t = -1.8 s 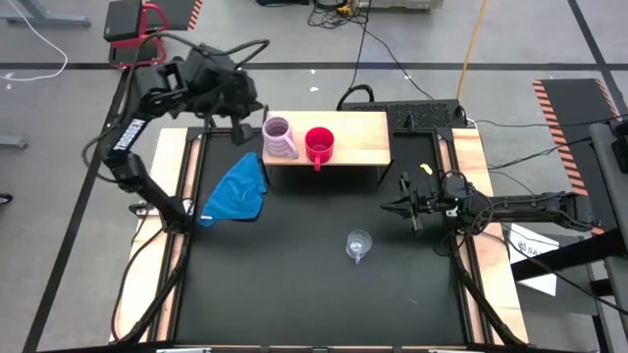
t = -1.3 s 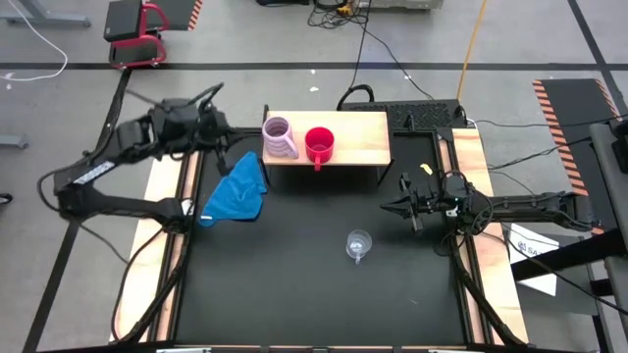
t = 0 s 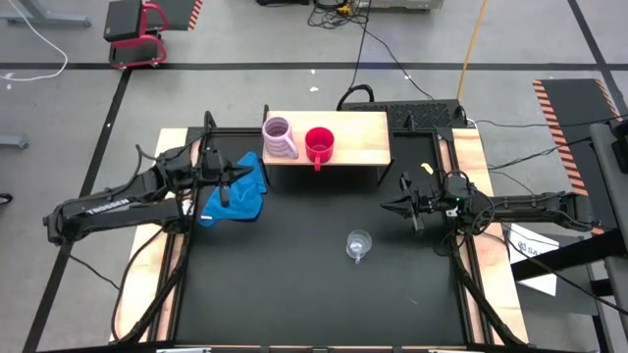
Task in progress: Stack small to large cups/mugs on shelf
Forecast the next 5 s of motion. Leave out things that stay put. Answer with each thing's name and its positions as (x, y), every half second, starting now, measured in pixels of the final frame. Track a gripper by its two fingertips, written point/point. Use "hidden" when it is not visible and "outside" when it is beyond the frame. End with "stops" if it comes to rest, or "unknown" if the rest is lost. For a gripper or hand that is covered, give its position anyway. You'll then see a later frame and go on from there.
left gripper: (253, 170)/(253, 168) (253, 182)/(253, 180) (254, 186)/(254, 184) stops
right gripper: (381, 206)/(381, 204) (381, 206)/(381, 204) (381, 206)/(381, 204) (381, 206)/(381, 204) (381, 206)/(381, 204) (381, 206)/(381, 204) (381, 206)/(381, 204) (379, 209)/(378, 207) (373, 216)/(373, 214) (367, 222)/(366, 220) (362, 225)/(361, 222)

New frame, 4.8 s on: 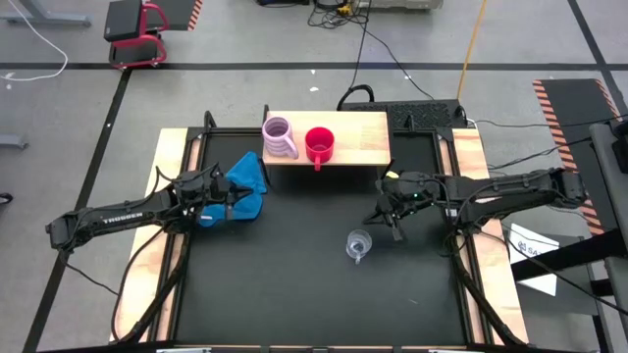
right gripper: (363, 224)/(362, 222) (361, 226)/(359, 223) (360, 229)/(357, 225) (364, 232)/(356, 226) (365, 235)/(356, 227) (364, 236)/(357, 228) stops

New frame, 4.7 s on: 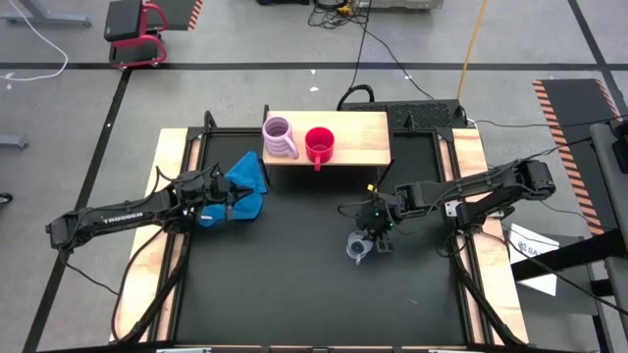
clear plastic mug: (359, 246) (359, 246) (359, 246) (361, 247) (361, 245) (367, 240) (374, 236) (381, 232) (388, 230) (388, 230) (383, 233)
right gripper: (362, 239)/(357, 231) (361, 239)/(357, 232) (360, 239)/(357, 232) (360, 237)/(358, 234) (360, 232)/(358, 229) (366, 225)/(365, 222) (375, 220)/(374, 217) (384, 216)/(383, 213) (391, 214)/(391, 211) (394, 215)/(394, 212) (389, 218)/(388, 215)

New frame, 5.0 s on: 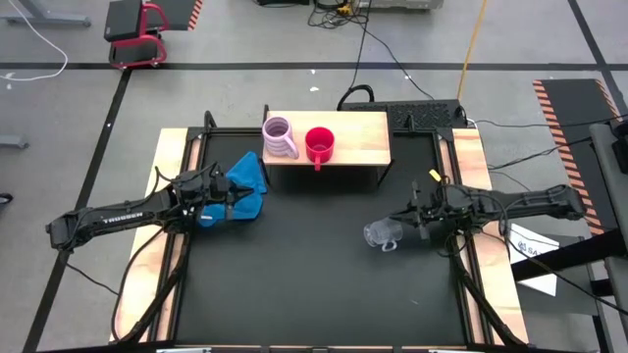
clear plastic mug: (383, 233) (383, 233) (383, 233) (381, 230) (377, 212) (371, 182) (369, 153) (368, 139) (365, 133) (362, 131) (365, 136)
right gripper: (389, 218)/(388, 215) (388, 218)/(387, 216) (387, 218)/(386, 216) (387, 215)/(386, 212) (385, 197)/(385, 194) (380, 166)/(380, 163) (376, 139)/(375, 136) (373, 125)/(372, 122) (369, 120)/(368, 117) (366, 116)/(365, 113) (368, 121)/(367, 118)

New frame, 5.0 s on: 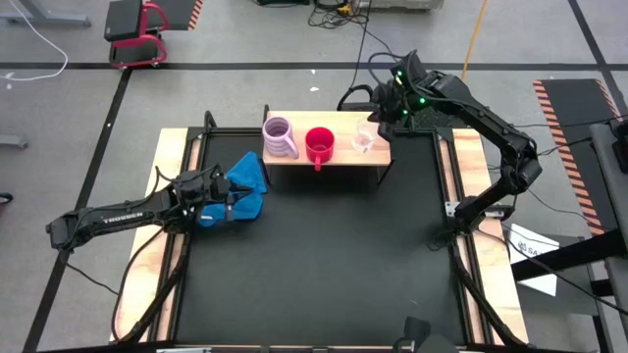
right gripper: (368, 121)/(367, 118) (366, 126)/(365, 123) (364, 130)/(363, 127) (358, 132)/(357, 129) (357, 133)/(355, 129) (357, 134)/(355, 128) (357, 133)/(355, 127) (359, 127)/(357, 122) (365, 135)/(364, 133) (380, 159)/(380, 156) (384, 171)/(384, 168)

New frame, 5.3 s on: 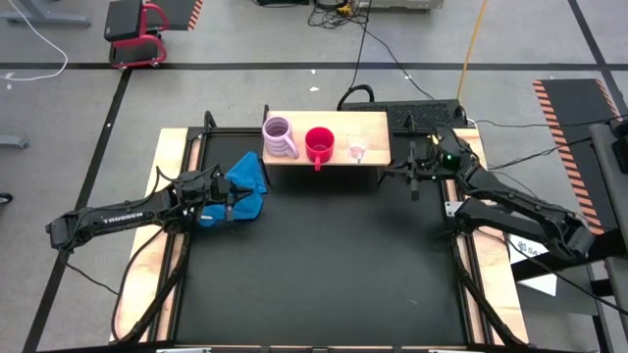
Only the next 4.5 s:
left gripper: (255, 190)/(255, 188) (255, 190)/(255, 188) (255, 190)/(255, 188) (255, 190)/(255, 188) (255, 198)/(255, 197) (255, 215)/(255, 213) (253, 224)/(253, 222) (250, 228)/(250, 226) (251, 224)/(251, 222) (252, 220)/(252, 218)
right gripper: (382, 174)/(382, 171) (381, 179)/(381, 177) (381, 185)/(381, 183) (381, 199)/(381, 197) (382, 210)/(382, 208) (382, 217)/(382, 215) (385, 231)/(385, 229) (389, 237)/(389, 235) (387, 232)/(386, 230) (384, 227)/(384, 226)

